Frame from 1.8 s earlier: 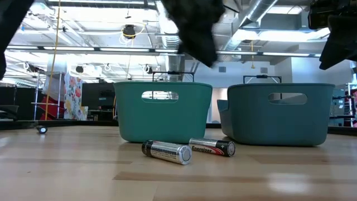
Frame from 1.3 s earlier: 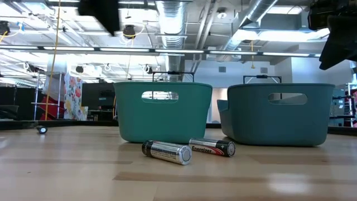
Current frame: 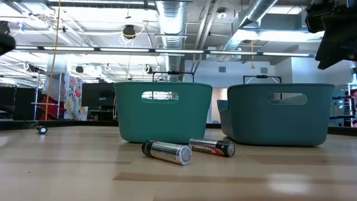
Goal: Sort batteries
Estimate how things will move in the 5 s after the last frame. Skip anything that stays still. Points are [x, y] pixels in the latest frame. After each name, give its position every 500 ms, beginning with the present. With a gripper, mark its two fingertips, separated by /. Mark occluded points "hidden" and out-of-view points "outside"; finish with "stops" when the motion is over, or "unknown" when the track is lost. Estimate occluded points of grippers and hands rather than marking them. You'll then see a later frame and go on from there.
silver and black battery: hidden hidden hidden hidden hidden hidden [89, 32] [164, 29] hidden hidden hidden
robot's left gripper: outside outside outside outside outside outside [80, 44]/[77, 43] [159, 34]/[159, 33] [175, 90]/[176, 89] [167, 117]/[169, 117] [164, 124]/[167, 124]
robot's right gripper: [317, 60]/[320, 68] [317, 69]/[320, 76] stops

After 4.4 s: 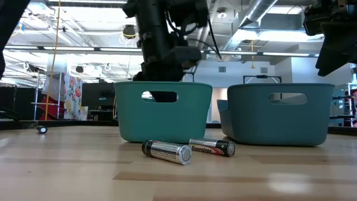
robot's left gripper: [168, 116]/[170, 116] [164, 123]/[167, 124] [163, 124]/[168, 124] [167, 111]/[171, 111] [172, 71]/[177, 68] [167, 64]/[170, 61] [174, 84]/[175, 83] [182, 99]/[182, 98] [188, 107]/[188, 106] [181, 124]/[181, 124] [182, 125]/[182, 125]
robot's right gripper: [317, 69]/[320, 75] [318, 69]/[320, 76] [318, 69]/[320, 76] [318, 69]/[320, 76] [318, 69]/[320, 75] [317, 69]/[320, 75] [316, 69]/[320, 76] [310, 72]/[315, 78] [307, 74]/[313, 80] stops

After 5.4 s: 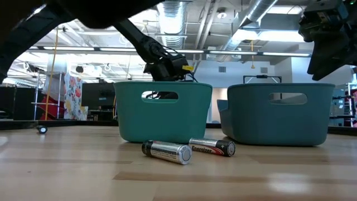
robot's left gripper: [184, 122]/[185, 123] [181, 129]/[181, 130] [183, 125]/[183, 126] [186, 120]/[187, 121] [183, 123]/[184, 123] [169, 129]/[171, 130] [167, 131]/[168, 131] [169, 108]/[169, 108] [182, 79]/[182, 79] [173, 111]/[174, 111] [157, 128]/[163, 129]

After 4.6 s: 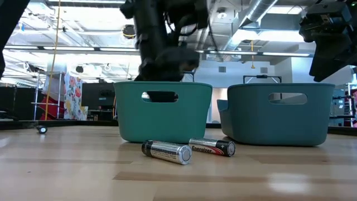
robot's left gripper: [167, 119]/[168, 119] [157, 128]/[162, 129] [175, 100]/[179, 99] [194, 65]/[197, 65] [191, 71]/[194, 71] [190, 72]/[192, 72] [197, 81]/[199, 81] [190, 96]/[192, 96] [196, 96]/[197, 96] [196, 96]/[199, 95] [202, 92]/[206, 90]

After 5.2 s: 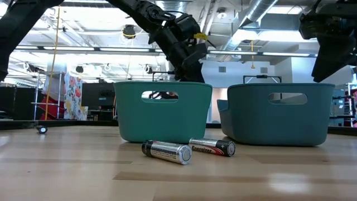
robot's left gripper: [202, 92]/[206, 90] [202, 92]/[206, 90] [202, 92]/[206, 90] [194, 91]/[199, 89] [136, 75]/[144, 72] [76, 84]/[65, 83] [51, 113]/[33, 113] [49, 129]/[29, 130] [44, 129]/[38, 130] [44, 129]/[41, 129] [45, 129]/[42, 130]

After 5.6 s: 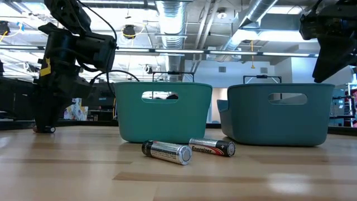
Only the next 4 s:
black battery: [45, 130] [45, 130] [56, 125] [116, 102] [175, 80] [222, 61] hidden hidden hidden
robot's left gripper: [45, 129]/[42, 130] [46, 130]/[42, 130] [49, 129]/[46, 129] [80, 101]/[77, 101] [134, 60]/[133, 60] [236, 74]/[236, 75] [259, 113]/[261, 114] [256, 114]/[260, 116] [224, 56]/[227, 55]

